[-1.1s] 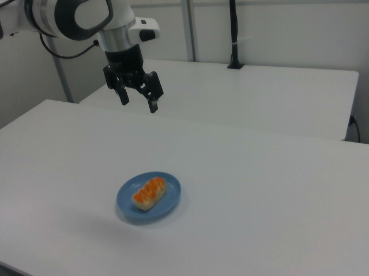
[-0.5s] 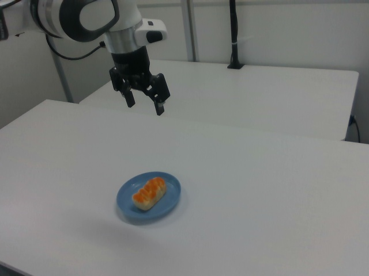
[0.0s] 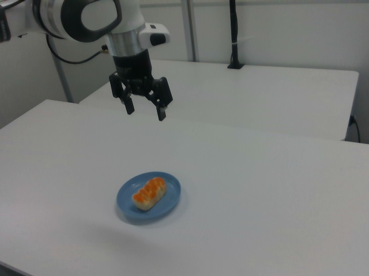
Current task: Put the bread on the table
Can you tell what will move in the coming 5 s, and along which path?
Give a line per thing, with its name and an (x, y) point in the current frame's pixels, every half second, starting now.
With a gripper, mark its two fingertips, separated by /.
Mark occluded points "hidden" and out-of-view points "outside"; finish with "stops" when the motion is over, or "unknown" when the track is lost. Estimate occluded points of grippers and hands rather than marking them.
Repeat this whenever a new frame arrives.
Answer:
orange-topped bread loaf: (149, 193) (149, 193) (149, 193) (149, 193) (153, 185) (148, 176) (135, 168) (123, 160) stops
gripper: (163, 119)/(134, 114) (178, 149)/(149, 145) (181, 173)/(155, 169) (161, 190)/(139, 184) (164, 195)/(147, 191) (157, 156)/(145, 154) (132, 157)/(120, 155) (130, 161)/(115, 157) (135, 145)/(117, 140) (135, 114)/(117, 106) (137, 109)/(116, 100)

